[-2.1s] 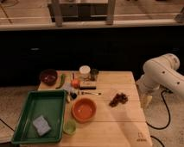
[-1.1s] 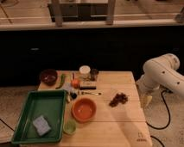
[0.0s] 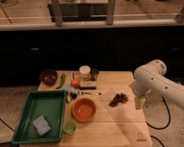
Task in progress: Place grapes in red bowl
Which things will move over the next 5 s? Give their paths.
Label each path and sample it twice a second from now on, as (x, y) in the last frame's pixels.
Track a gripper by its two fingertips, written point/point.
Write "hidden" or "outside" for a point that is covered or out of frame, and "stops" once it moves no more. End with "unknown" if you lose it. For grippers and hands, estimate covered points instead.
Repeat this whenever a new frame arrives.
robot's right gripper: (138, 109)/(131, 89) (135, 108)/(126, 89) (133, 108)/(124, 90) (132, 108)/(122, 90) (130, 108)/(120, 92) (129, 109)/(119, 92) (128, 109)/(118, 93) (128, 109)/(118, 94) (127, 110)/(117, 94) (127, 109)/(117, 95) (126, 109)/(118, 96)

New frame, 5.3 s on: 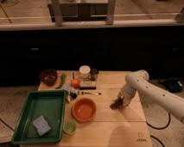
bunch of dark red grapes: (118, 103) (120, 105) (124, 104) (125, 102) (126, 101) (125, 100) (123, 100) (120, 101) (115, 103) (109, 104) (103, 106)
robot's right gripper: (124, 106)/(119, 99) (123, 101)/(123, 100) (125, 99)/(125, 97) (127, 97)/(126, 96) (127, 95)/(125, 94) (126, 95)/(124, 94) (124, 96)/(123, 94) (119, 96)/(118, 95) (114, 98)/(113, 97) (107, 99)/(106, 98) (102, 101)/(100, 100)

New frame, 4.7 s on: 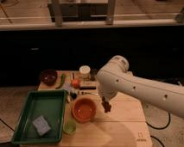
bunch of dark red grapes: (106, 105) (101, 106) (96, 108) (93, 109) (91, 109) (91, 109) (91, 108) stops
robot's right gripper: (105, 100)/(103, 99) (99, 102)/(97, 101) (95, 103)/(94, 103) (91, 105)/(89, 104) (89, 105)/(88, 105) stops

